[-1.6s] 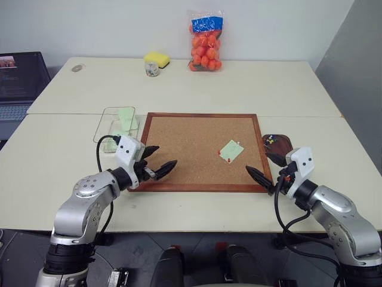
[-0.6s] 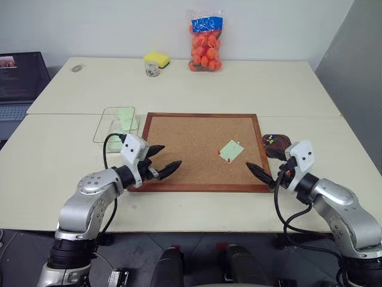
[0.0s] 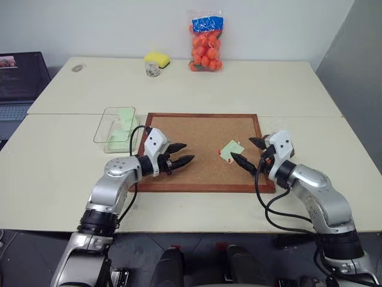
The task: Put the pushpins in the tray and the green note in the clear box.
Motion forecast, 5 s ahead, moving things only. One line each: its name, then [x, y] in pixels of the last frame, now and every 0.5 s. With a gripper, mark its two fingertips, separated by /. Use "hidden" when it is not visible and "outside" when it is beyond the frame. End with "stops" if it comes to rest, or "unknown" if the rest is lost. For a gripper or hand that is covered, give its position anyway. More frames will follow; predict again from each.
left gripper: [195, 156]/[187, 145] [201, 157]/[197, 152] [206, 159]/[206, 157] stops
right gripper: [230, 152]/[249, 138] [229, 148]/[249, 136] [228, 144]/[248, 135] [228, 144]/[244, 137] [231, 141]/[238, 138] [233, 140]/[235, 139] [239, 128]/[241, 127] [255, 128]/[257, 127] [265, 134]/[267, 133] [272, 139]/[275, 138] [272, 141]/[276, 139]

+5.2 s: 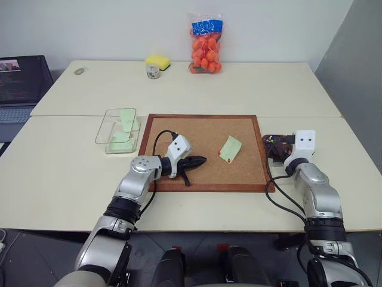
red pushpin: [229, 160] [229, 160] [229, 160] hidden hidden hidden hidden hidden hidden hidden [275, 145]
right gripper: [269, 143]/[281, 138] [272, 124]/[297, 124] [217, 164]/[232, 146] [218, 161]/[228, 150] [220, 157]/[224, 153] [222, 152]/[224, 150] [242, 135]/[243, 133] [273, 129]/[279, 127] [266, 134]/[281, 129] [253, 144]/[273, 135] [218, 160]/[235, 144]

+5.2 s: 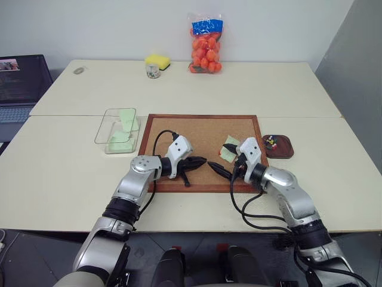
green note: [230, 149] [230, 149] [230, 149] [231, 148] [235, 138] [236, 136] [231, 147] [223, 155] [222, 155] [221, 154] [212, 154]
left gripper: [207, 160]/[207, 158] [206, 160]/[205, 158] [206, 160]/[205, 159] [206, 160]/[206, 159] [207, 160]/[206, 159] [210, 159]/[205, 153] [217, 153]/[209, 143] [227, 157]/[222, 142] [224, 155]/[220, 146] [220, 154]/[218, 151] [216, 149]/[215, 147]
right gripper: [207, 161]/[223, 145] [204, 158]/[218, 144] [211, 150]/[214, 147] [213, 148]/[214, 147] [215, 136]/[216, 135] [215, 134]/[216, 132] [208, 152]/[210, 150] [199, 166]/[200, 163] [199, 165]/[200, 162] [199, 165]/[200, 162] [206, 151]/[209, 146]

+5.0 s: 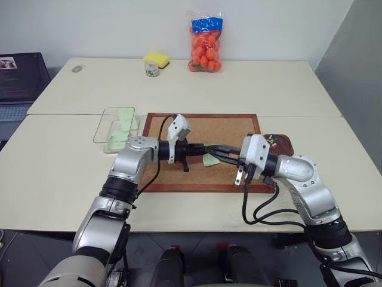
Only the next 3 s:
green note: [212, 154] [230, 146] [238, 154] [228, 149] [216, 142] [137, 115] [116, 120]
left gripper: [216, 149]/[215, 147] [231, 142]/[230, 141] [239, 149]/[238, 148] [228, 144]/[227, 142] [216, 137]/[214, 135] [137, 112]/[135, 111] [116, 112]/[114, 112]
right gripper: [206, 151]/[209, 146] [272, 131]/[275, 130] [276, 139]/[279, 138] [265, 139]/[276, 133] [252, 138]/[271, 128] [222, 142]/[240, 123] [213, 143]/[230, 123]

